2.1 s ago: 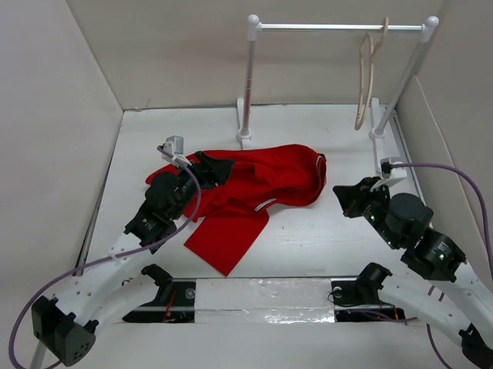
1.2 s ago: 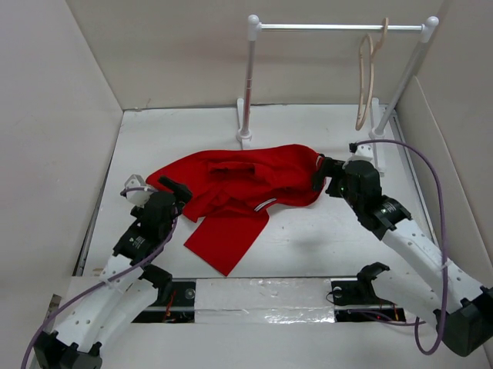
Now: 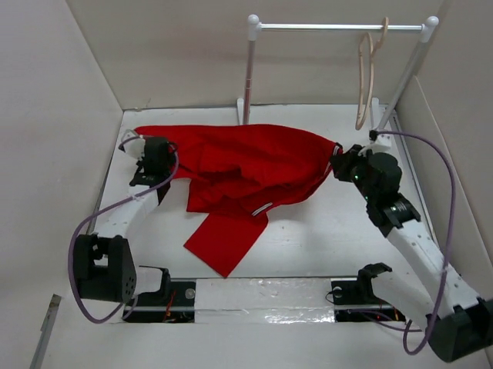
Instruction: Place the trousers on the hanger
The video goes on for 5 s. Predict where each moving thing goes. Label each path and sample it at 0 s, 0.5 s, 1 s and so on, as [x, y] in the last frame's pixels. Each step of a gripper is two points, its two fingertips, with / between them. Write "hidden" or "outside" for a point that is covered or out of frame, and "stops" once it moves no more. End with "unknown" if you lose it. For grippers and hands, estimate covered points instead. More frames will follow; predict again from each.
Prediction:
red trousers: [240, 178] [254, 171] [276, 194] [290, 202] [294, 205] [294, 206] [294, 206] [291, 205] stops
robot's left gripper: [165, 154]/[166, 153] [124, 120]/[125, 118] [159, 134]/[160, 133] [169, 145]/[182, 135] [169, 184]/[178, 173] [178, 186]/[187, 176] [168, 177]/[169, 175] [123, 134]/[124, 133] [135, 140]/[151, 129] [154, 136]/[166, 129] [154, 152]/[169, 146]
robot's right gripper: [332, 156]/[332, 156] [383, 162]/[383, 162] [363, 164]/[363, 164] [389, 165]/[389, 165] [376, 142]/[388, 153] [326, 168]/[328, 168] [322, 174]/[326, 174] [316, 184]/[320, 183] [277, 210]/[277, 210] [213, 232]/[225, 222] [206, 244]/[217, 234]

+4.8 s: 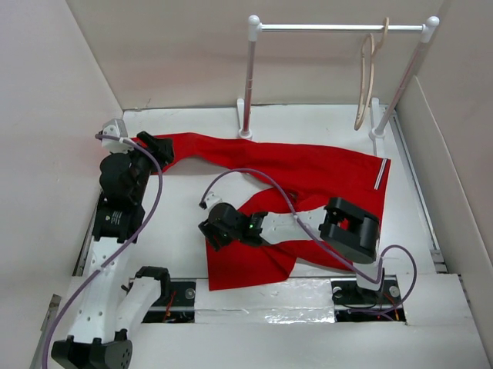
red trousers: [290, 205] [287, 205] [265, 198] [256, 198] [257, 199] [257, 199] [257, 199] [257, 199] [258, 199] [283, 188] [283, 191]
robot's left gripper: [155, 145]/[170, 139] [154, 152]/[169, 147] [129, 152]/[145, 143] [125, 159]/[142, 147] [150, 177]/[165, 165] [144, 202]/[157, 190] [151, 202]/[155, 196] [182, 175]/[193, 165] [178, 181]/[191, 168] [176, 180]/[191, 163] [169, 190]/[181, 172]
robot's right gripper: [209, 241]/[221, 230] [206, 239]/[206, 239] [150, 180]/[150, 180] [157, 201]/[173, 193] [272, 183]/[272, 183] [327, 193]/[341, 199] [355, 197]/[368, 213] [364, 184]/[374, 200] [374, 185]/[374, 185] [398, 150]/[400, 154] [349, 151]/[349, 151]

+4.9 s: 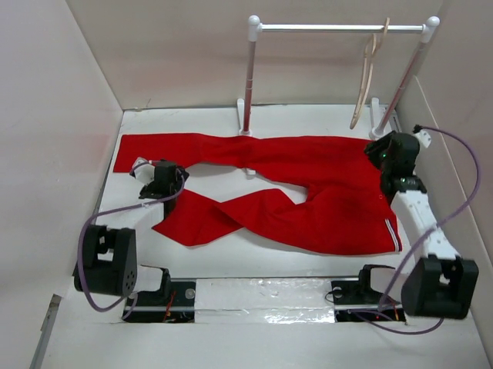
robot's left gripper: [167, 192]/[180, 173] [175, 177]/[187, 158] [185, 173]/[189, 163] [169, 168]/[170, 166] [160, 166]/[171, 146] [130, 144]/[139, 135] [131, 161]/[144, 150] [128, 163]/[145, 149] [126, 161]/[143, 146] [156, 183]/[169, 170] [167, 210]/[181, 195]
robot's right gripper: [369, 144]/[374, 150] [274, 206]/[277, 205] [255, 231]/[262, 227] [256, 230]/[264, 226] [228, 217]/[228, 217] [179, 242]/[190, 229] [181, 242]/[185, 237] [193, 231]/[193, 231] [204, 176]/[204, 176] [209, 165]/[209, 165] [218, 157]/[218, 157]

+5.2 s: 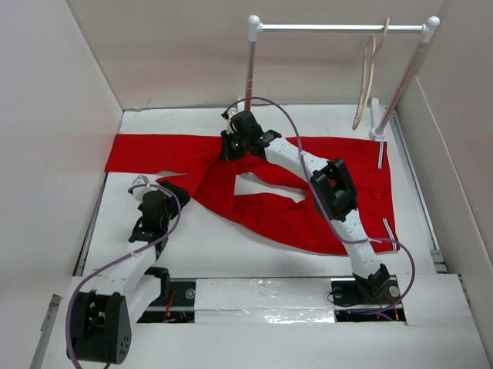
red trousers: [283, 184] [281, 183] [275, 183] [273, 184] [271, 186] [272, 191] [276, 197] [276, 197] [276, 196] [282, 187] [280, 191]
robot's left gripper: [170, 204]/[184, 190] [182, 186]/[184, 184] [137, 143]/[138, 142] [124, 157]/[125, 156] [127, 163]/[129, 162] [122, 174]/[132, 157] [148, 178]/[160, 165] [154, 179]/[167, 168] [159, 176]/[172, 165] [143, 171]/[156, 158] [149, 192]/[160, 177]
robot's right gripper: [220, 159]/[220, 159] [220, 163]/[220, 163] [234, 186]/[248, 178] [249, 239]/[266, 226] [263, 218]/[263, 218] [280, 243]/[280, 243] [245, 219]/[261, 205] [216, 222]/[229, 210] [214, 211]/[214, 211] [184, 186]/[184, 186] [192, 243]/[204, 228]

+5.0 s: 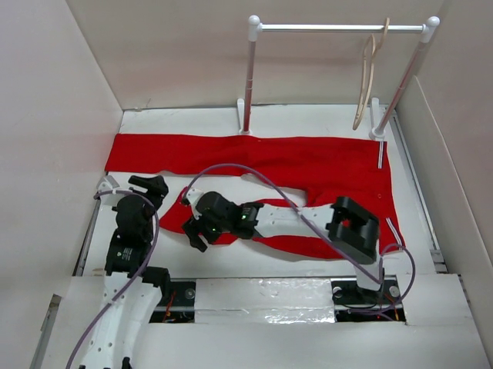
red trousers: [280, 191] [280, 191] [280, 191] [280, 190] [273, 184] [272, 187] [272, 187] [271, 186] [268, 180] [270, 175] [270, 175]
robot's left gripper: [149, 192]/[160, 178] [155, 214]/[164, 197] [162, 227]/[169, 212] [154, 184]/[154, 182] [94, 141]/[95, 139] [107, 163]/[108, 161] [106, 162]/[106, 161] [117, 173]/[118, 171] [118, 184]/[120, 183] [125, 189]/[127, 188] [126, 190]/[128, 189]
robot's right gripper: [192, 243]/[204, 228] [221, 208]/[221, 208] [254, 204]/[255, 202] [276, 200]/[284, 197] [281, 208]/[286, 206] [293, 206]/[293, 206] [346, 183]/[361, 193] [373, 198]/[381, 212] [367, 194]/[367, 194] [377, 172]/[378, 174] [390, 192]/[397, 206]

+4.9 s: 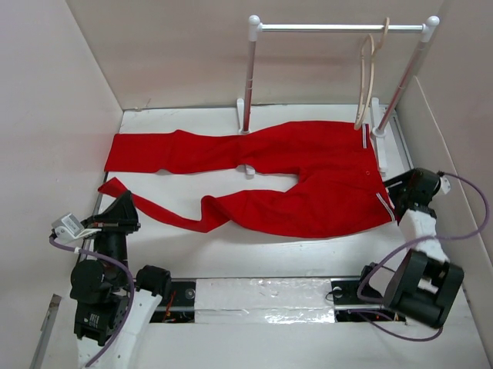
red trousers: [270, 175] [270, 175] [270, 175] [278, 194] [286, 201] [282, 187] [277, 176] [272, 168] [270, 162] [273, 162] [275, 161]
robot's left gripper: [126, 190]/[128, 189] [124, 190]/[126, 189] [122, 191]/[123, 190] [111, 195]/[112, 194] [119, 185]/[120, 183] [121, 174]/[122, 172] [100, 167]/[100, 165] [108, 144]/[109, 143] [120, 132]/[122, 131] [121, 143]/[134, 132] [139, 171]/[150, 158]
robot's right gripper: [388, 182]/[395, 196] [389, 216]/[394, 230] [387, 213]/[387, 213] [435, 191]/[435, 191] [438, 190]/[438, 190] [425, 172]/[425, 172] [413, 159]/[413, 159] [409, 146]/[409, 146] [404, 136]/[404, 137] [395, 112]/[403, 132] [355, 164]/[355, 164]

